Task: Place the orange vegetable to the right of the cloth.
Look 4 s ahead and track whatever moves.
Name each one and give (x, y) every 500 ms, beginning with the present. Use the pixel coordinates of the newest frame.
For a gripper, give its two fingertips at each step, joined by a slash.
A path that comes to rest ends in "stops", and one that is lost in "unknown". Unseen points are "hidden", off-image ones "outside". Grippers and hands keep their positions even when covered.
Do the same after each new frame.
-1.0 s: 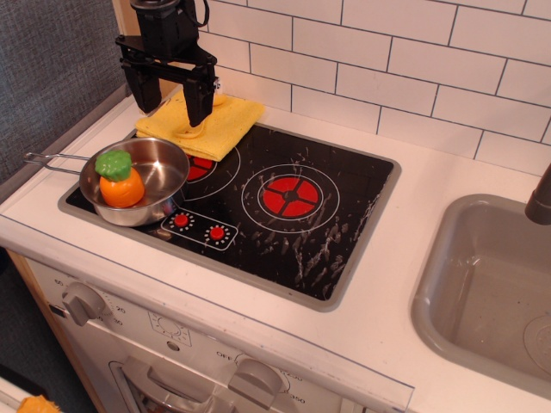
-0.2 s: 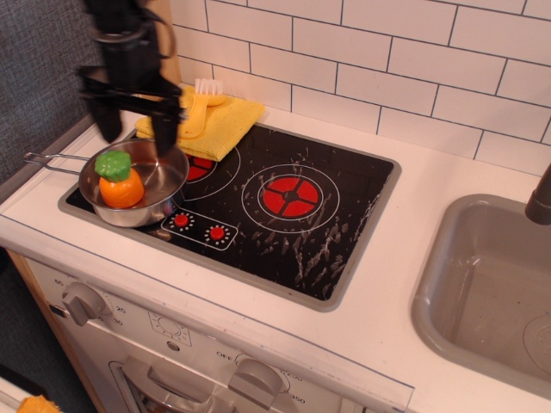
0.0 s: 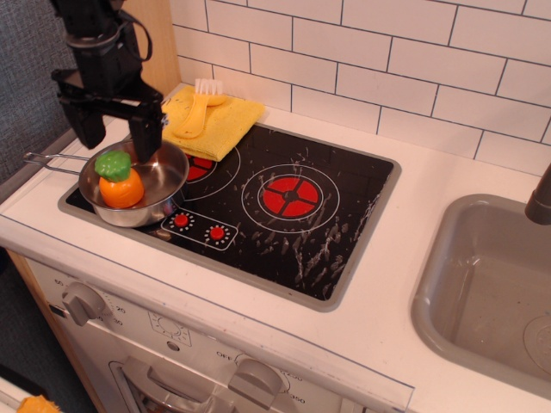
orange toy carrot with green top: (120, 180) (115, 179) (118, 183) (167, 167) (216, 150) (265, 134) (277, 137) stops
black robot gripper: (92, 147)/(145, 161) (84, 173)/(134, 186) (91, 184)/(131, 197) (142, 167)/(180, 181) (192, 151)/(229, 164) (242, 134)/(279, 148) (251, 131)/(295, 148) (237, 125)/(287, 142) (216, 114)/(268, 130)

